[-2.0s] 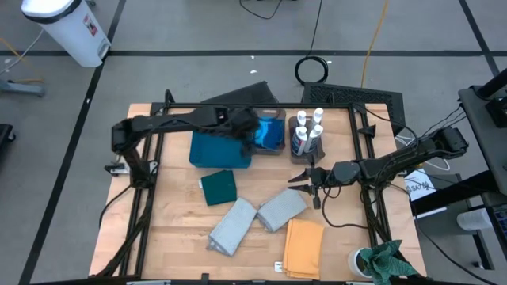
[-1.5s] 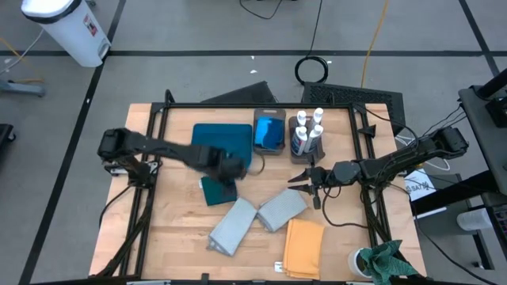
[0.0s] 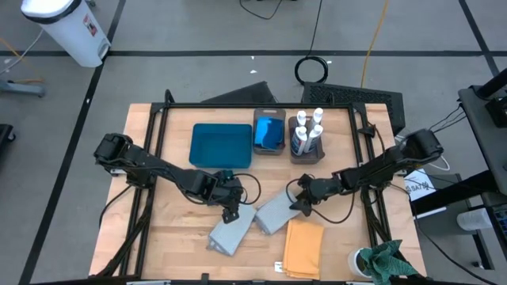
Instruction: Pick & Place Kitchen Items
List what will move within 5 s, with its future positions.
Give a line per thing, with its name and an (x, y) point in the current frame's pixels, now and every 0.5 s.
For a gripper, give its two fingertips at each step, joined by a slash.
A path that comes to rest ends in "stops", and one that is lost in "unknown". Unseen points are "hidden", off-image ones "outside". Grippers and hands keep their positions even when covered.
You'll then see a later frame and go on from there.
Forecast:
light grey cloth: (280, 211) (280, 211) (289, 199) (285, 206) (279, 212) (269, 208) (267, 203) (268, 200) (264, 183) (253, 147) (247, 145)
robot's left gripper: (234, 191)/(239, 205) (238, 189)/(243, 203) (255, 187)/(259, 201) (268, 183)/(270, 197) (273, 182)/(272, 198) (272, 185)/(271, 200) (270, 184)/(270, 198) (271, 191)/(270, 194) (268, 172)/(268, 173) (248, 137)/(248, 138) (220, 120)/(221, 120)
robot's right gripper: (298, 208)/(302, 201) (299, 205)/(299, 204) (302, 190)/(302, 190) (301, 196)/(301, 196) (287, 204)/(287, 204) (277, 196)/(277, 196) (276, 194)/(276, 194) (277, 194)/(277, 194) (287, 183)/(287, 177) (299, 178)/(300, 171) (293, 182)/(294, 175)

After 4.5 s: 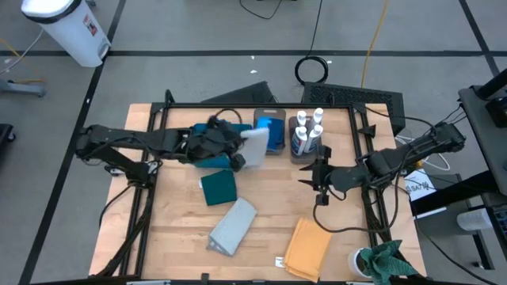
light grey cloth: (253, 147) (247, 145) (241, 142) (234, 139) (230, 141) (234, 139) (240, 137) (246, 134) (249, 130) (251, 129) (260, 131)
robot's left gripper: (248, 137)/(248, 138) (220, 120)/(221, 120) (231, 133)/(231, 133) (229, 137)/(230, 137) (222, 141)/(223, 142) (230, 138)/(231, 138) (240, 134)/(241, 134) (242, 130)/(243, 130) (241, 130)/(242, 130) (245, 125)/(245, 126) (258, 126)/(258, 127)
robot's right gripper: (299, 178)/(300, 171) (293, 182)/(294, 175) (291, 183)/(291, 176) stops

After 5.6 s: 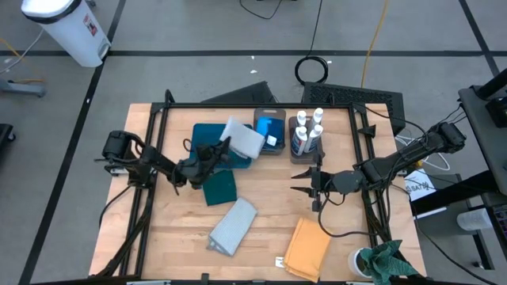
light grey cloth: (242, 139) (233, 141) (225, 144) (217, 147) (217, 149) stops
robot's left gripper: (231, 137)/(231, 137) (215, 142)/(216, 142) (214, 145)/(215, 145) (215, 143)/(220, 145) (213, 136)/(221, 141) (222, 137)/(230, 142) (226, 147)/(234, 150) (217, 139)/(225, 140) (216, 139)/(225, 139) (213, 141)/(222, 142) (213, 146)/(221, 146)

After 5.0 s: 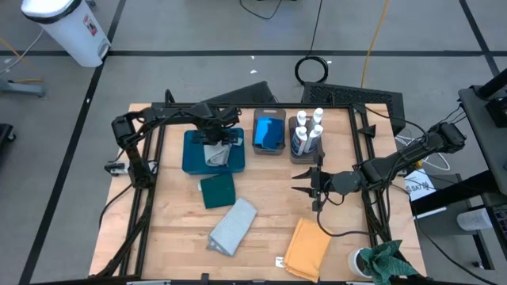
light grey cloth: (217, 152) (217, 150) (226, 144) (234, 140) (238, 140) (237, 142) (235, 147) (234, 146) (231, 147) (234, 147) (215, 152)
robot's left gripper: (213, 146)/(221, 146) (217, 146)/(217, 146) (220, 139)/(220, 139) (241, 125)/(241, 125) (236, 128)/(236, 128) (230, 140)/(230, 140) (230, 137)/(230, 137) (229, 136)/(229, 136) (229, 139)/(230, 140) (216, 117)/(218, 120) (201, 110)/(202, 114)
robot's right gripper: (292, 185)/(293, 179) (292, 186)/(293, 179) (292, 185)/(293, 179) (292, 185)/(293, 178) (292, 185)/(293, 178) (292, 184)/(292, 178) (273, 174)/(275, 164) (233, 155)/(241, 136) (229, 145)/(232, 138) (235, 138)/(235, 138) (216, 144)/(216, 144)

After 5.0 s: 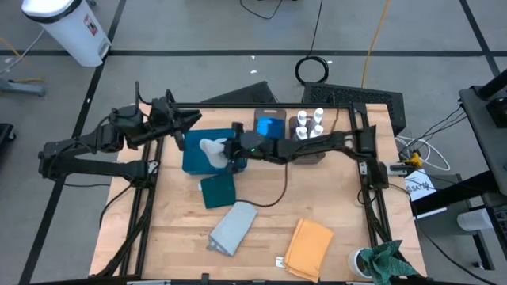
robot's left gripper: (201, 110)/(202, 114) (207, 114)/(209, 117) (211, 114)/(213, 117) (211, 114)/(213, 117) (209, 114)/(211, 118) (211, 117)/(214, 120) (211, 132)/(214, 135) (214, 152)/(215, 154) (213, 150)/(215, 153) (215, 147)/(217, 149) (223, 150)/(224, 153)
robot's right gripper: (216, 144)/(216, 144) (213, 155)/(213, 151) (214, 144)/(219, 129) (217, 127)/(225, 114) (219, 136)/(219, 135) (220, 148)/(220, 148) (237, 139)/(237, 139) (263, 124)/(263, 124) (282, 125)/(282, 125) (297, 175)/(297, 168) (322, 225)/(324, 214)

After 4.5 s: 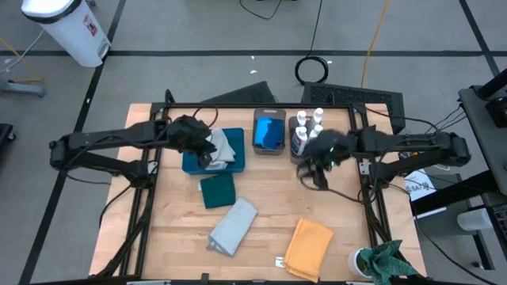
orange cloth: (307, 249) (307, 249) (307, 249) (307, 249) (307, 245) (303, 215) (287, 196) (283, 194) (280, 192) (279, 191) (271, 181)
robot's left gripper: (215, 147)/(217, 149) (223, 150)/(224, 153) (227, 148)/(229, 151) (229, 146)/(230, 149) (230, 145)/(231, 148) (236, 139)/(238, 142) (258, 154)/(259, 163) (273, 164)/(275, 180) (277, 174)/(278, 188) (275, 167)/(278, 181) (273, 175)/(273, 176)
robot's right gripper: (297, 175)/(297, 168) (322, 225)/(324, 214) (326, 234)/(328, 226) (325, 235)/(328, 227) (325, 228)/(325, 228) (318, 198)/(318, 198) (299, 178)/(299, 178) (288, 171)/(288, 171) (285, 171)/(285, 171) stops

